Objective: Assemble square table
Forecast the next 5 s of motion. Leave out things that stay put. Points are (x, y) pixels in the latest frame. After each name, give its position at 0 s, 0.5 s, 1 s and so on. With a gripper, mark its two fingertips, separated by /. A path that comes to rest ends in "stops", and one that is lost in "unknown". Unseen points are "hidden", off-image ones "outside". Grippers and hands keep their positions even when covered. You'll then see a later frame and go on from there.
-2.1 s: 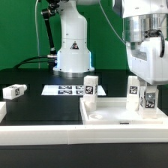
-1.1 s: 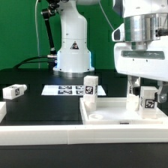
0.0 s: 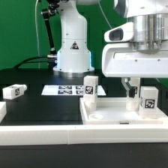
gripper: (135, 97)/(166, 99) (136, 97)/(163, 97) (142, 97)/(156, 97) (141, 96)/(155, 97) (142, 95)/(153, 97) (145, 95)/(150, 98) (146, 95)/(150, 98) (142, 92)/(163, 98) (138, 94)/(166, 97) (135, 95)/(166, 97) (133, 96)/(164, 96)

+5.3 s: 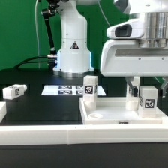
white square tabletop: (122, 113) (116, 112) (111, 112) (109, 112) stops
white table leg: (148, 102) (142, 102) (137, 102) (135, 102) stops
gripper: (138, 96)/(158, 96) (139, 96)/(153, 97) (129, 94)/(142, 97) (119, 87)/(149, 90) (109, 81)/(140, 84) (102, 81)/(132, 84) (70, 75)/(98, 77) (64, 77)/(91, 79) (25, 78)/(49, 80) (10, 77)/(34, 80) outside/(10, 80)

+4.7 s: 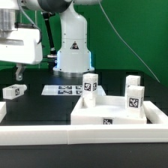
white table leg: (14, 92) (14, 92) (14, 92) (14, 92) (14, 92) (14, 92) (14, 92) (14, 92) (14, 92) (18, 88) (22, 84)
gripper: outside/(18, 79) outside/(9, 80) outside/(6, 81) outside/(9, 83) outside/(13, 85) outside/(15, 86) (1, 87)/(17, 87) (3, 88)/(18, 90) (5, 91)/(18, 92) (9, 92)/(16, 93) (15, 84)/(23, 85)

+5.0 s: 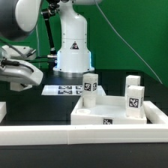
white table leg: (22, 84) (19, 83) (27, 83) (34, 83) (50, 82) (54, 84) (63, 84) (71, 85) (75, 86) (82, 85) (81, 86)
gripper: (15, 84)/(23, 85) (12, 83)/(21, 84) (20, 79)/(29, 81) (28, 80)/(37, 82) (44, 78)/(54, 80) (46, 80)/(57, 81) (50, 80)/(62, 81) (66, 77)/(79, 79) (71, 78)/(84, 80) (77, 78)/(90, 79) (75, 78)/(88, 79)

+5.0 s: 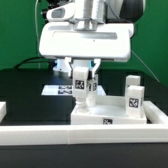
white table leg: (90, 90) (90, 90) (90, 90) (90, 90) (90, 90) (87, 90) stops
white table leg: (132, 92) (132, 92) (132, 92) (133, 92) (132, 92) (128, 91) stops
white table leg: (81, 86) (81, 86) (85, 88) (85, 93) (86, 97) (85, 98) stops
gripper: (75, 78)/(88, 79) (74, 76)/(88, 77) (81, 81)/(94, 82) (80, 84)/(93, 85) (81, 89)/(94, 91) (82, 91)/(96, 92) (75, 90)/(103, 94) (72, 83)/(102, 86) (71, 82)/(101, 85) (68, 88)/(97, 89) (70, 88)/(100, 90)

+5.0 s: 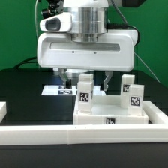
white square tabletop: (109, 111) (109, 111) (109, 111) (109, 111) (108, 110) (107, 109) stops
white table leg: (136, 100) (135, 100) (135, 100) (137, 98) (138, 96) (138, 96) stops
white table leg: (86, 90) (86, 90) (86, 90) (82, 90) (79, 90) (76, 91) stops
white table leg: (127, 91) (127, 91) (127, 91) (123, 90) (118, 88) (114, 88) stops
white table leg: (85, 98) (85, 98) (85, 98) (87, 98) (93, 99) (94, 99) (94, 99) (94, 99) (94, 99) (94, 99) (92, 99)
gripper: (70, 88)/(100, 90) (78, 88)/(92, 89) (79, 88)/(91, 90) (83, 88)/(91, 91) (91, 88)/(93, 92) (95, 89)/(93, 92) (91, 88)/(97, 95) (85, 89)/(104, 95) (80, 91)/(109, 93) (81, 91)/(106, 92) (86, 92)/(99, 92)

